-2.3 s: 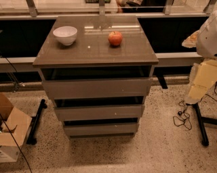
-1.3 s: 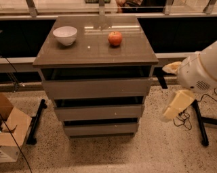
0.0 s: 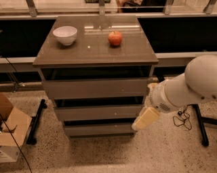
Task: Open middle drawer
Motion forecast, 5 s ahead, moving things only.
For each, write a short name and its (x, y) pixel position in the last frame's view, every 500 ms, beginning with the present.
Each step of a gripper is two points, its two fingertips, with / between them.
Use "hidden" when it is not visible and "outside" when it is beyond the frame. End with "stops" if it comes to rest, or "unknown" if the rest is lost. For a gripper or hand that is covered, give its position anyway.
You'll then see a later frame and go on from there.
robot gripper: (134, 128)/(149, 85) (133, 124)/(150, 82) (129, 124)/(149, 83) (126, 129)/(145, 93) (123, 131)/(143, 99) (122, 130)/(141, 102) (116, 126)/(137, 99) (110, 120)/(131, 97) (106, 117)/(127, 97) (105, 116)/(124, 97) (105, 115)/(124, 97)

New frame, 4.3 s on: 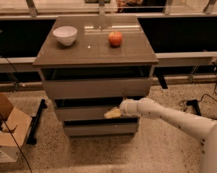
robot gripper: (105, 116)/(124, 97) (105, 115)/(124, 97) (105, 114)/(124, 96) (105, 112)/(123, 96) (106, 108)/(118, 98) (109, 108)/(116, 101) (106, 111)/(116, 101) (104, 115)/(117, 101) (105, 116)/(119, 101) (107, 116)/(120, 102) (109, 114)/(118, 103)

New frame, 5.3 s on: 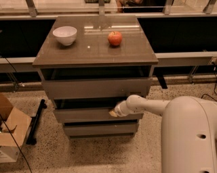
gray drawer: (99, 111) (99, 111) (99, 111) (99, 111) (99, 112) (99, 114) (99, 115) (99, 115) (99, 116) (99, 116) (99, 117)
robot gripper: (110, 113)/(118, 104) (108, 115)/(118, 104) (104, 120)/(119, 103) (105, 123)/(120, 103) (109, 129)/(122, 105) (113, 126)/(120, 111) (113, 128)/(120, 113) (112, 134)/(122, 112) (112, 137)/(122, 111) (113, 138)/(122, 113) (114, 134)/(121, 118)

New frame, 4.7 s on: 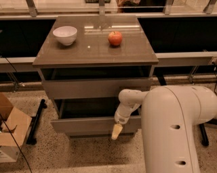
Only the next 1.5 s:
gray drawer: (99, 117) (99, 118) (99, 123) (100, 125)
robot gripper: (114, 139)/(122, 114) (115, 132)/(120, 119) (116, 137)/(119, 129) (114, 148)/(124, 128)

